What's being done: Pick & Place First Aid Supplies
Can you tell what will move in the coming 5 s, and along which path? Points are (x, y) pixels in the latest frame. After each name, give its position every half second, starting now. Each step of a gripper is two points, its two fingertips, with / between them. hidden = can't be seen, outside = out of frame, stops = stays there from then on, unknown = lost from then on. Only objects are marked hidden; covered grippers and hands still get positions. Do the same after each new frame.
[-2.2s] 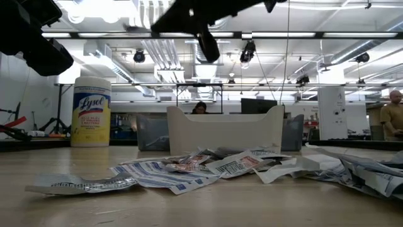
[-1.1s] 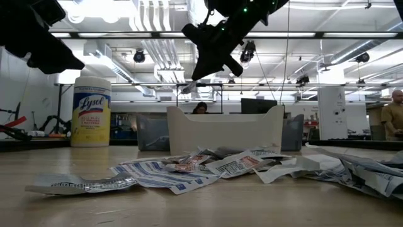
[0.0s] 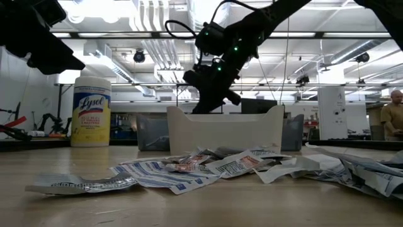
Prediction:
robot's left gripper: (82, 60)/(72, 48) (87, 62)/(78, 52) (86, 63)/(78, 54) (71, 46)/(53, 33) (53, 61)/(28, 47) (52, 62)/(27, 49) stops
robot's right gripper: (197, 117)/(197, 117) (196, 118)/(197, 118) (194, 109)/(200, 111) (189, 67)/(193, 71) (197, 30)/(200, 38) outside outside (396, 40)/(387, 56) outside outside outside/(400, 104)

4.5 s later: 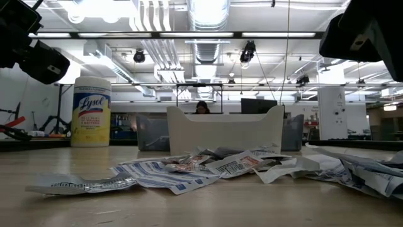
flat first aid packet: (398, 161) (398, 161) (398, 161) (398, 161) (398, 161) (398, 163) (398, 167) (393, 178) (387, 188) (387, 185) (372, 152)
large crumpled gauze packets: (362, 173) (362, 173) (362, 173) (362, 173) (362, 173) (363, 173) (363, 175) (357, 184) (351, 192) (353, 187) (356, 176)
plain white paper packet: (298, 167) (298, 167) (298, 167) (298, 167) (298, 167) (298, 167) (300, 167) (307, 166) (315, 165) (315, 164) (308, 162)
robot's right gripper: outside outside/(400, 104) outside/(394, 127) outside/(394, 149) outside/(395, 153) outside/(398, 166) outside/(395, 149) outside outside outside (379, 167)/(379, 166)

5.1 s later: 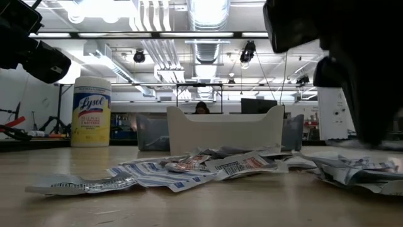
flat first aid packet: (368, 145) (263, 46) hidden hidden (162, 27) (172, 53) (181, 78) (191, 104) hidden hidden hidden
robot's left gripper: (57, 68)/(34, 57) (57, 67)/(34, 56) (57, 67)/(34, 56) (57, 67)/(34, 56) (64, 68)/(43, 58) (65, 69)/(46, 59) (73, 71)/(57, 62) stops
robot's right gripper: (369, 144)/(369, 144) (283, 42)/(283, 42) outside outside (160, 25)/(160, 25) (190, 58)/(190, 58) (201, 72)/(201, 72) (192, 102)/(192, 102) (185, 130)/(185, 130) (174, 123)/(176, 123) (183, 91)/(185, 95)

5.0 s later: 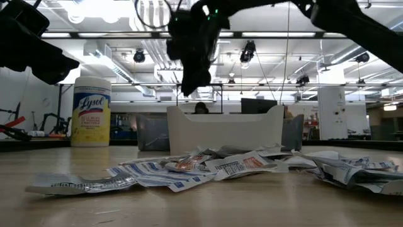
robot's right gripper: (183, 91)/(185, 95) (185, 25)/(186, 32) outside outside outside outside outside outside outside outside (319, 58)/(318, 58)

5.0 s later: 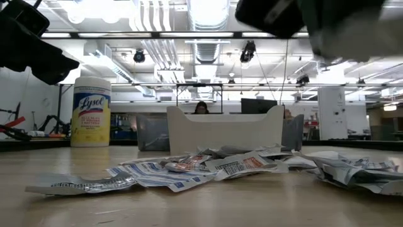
white first aid sachet: (364, 40) hidden hidden hidden (166, 16) (190, 58) (197, 74) hidden hidden hidden hidden
robot's left gripper: (74, 72)/(59, 63) (74, 71)/(59, 62) (74, 71)/(60, 62) (75, 70)/(60, 61) (77, 70)/(63, 62) (81, 71)/(69, 63) (83, 71)/(73, 64) (86, 72)/(78, 66) stops
robot's right gripper: (319, 58)/(318, 58) outside outside outside (170, 17)/(170, 17) (192, 57)/(192, 57) (201, 72)/(201, 72) (191, 98)/(191, 98) (189, 117)/(189, 117) (190, 121)/(190, 121) (190, 121)/(190, 121)

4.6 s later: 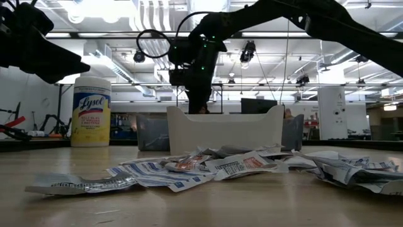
robot's left gripper: (86, 72)/(79, 66) (86, 71)/(78, 66) (83, 70)/(72, 64) (73, 69)/(57, 60) (66, 69)/(47, 59) (64, 68)/(44, 58) (62, 68)/(41, 57) stops
robot's right gripper: (190, 121)/(190, 121) (191, 119)/(191, 120) (192, 96)/(193, 97) (186, 46)/(186, 49) outside/(199, 0) outside outside outside outside outside outside

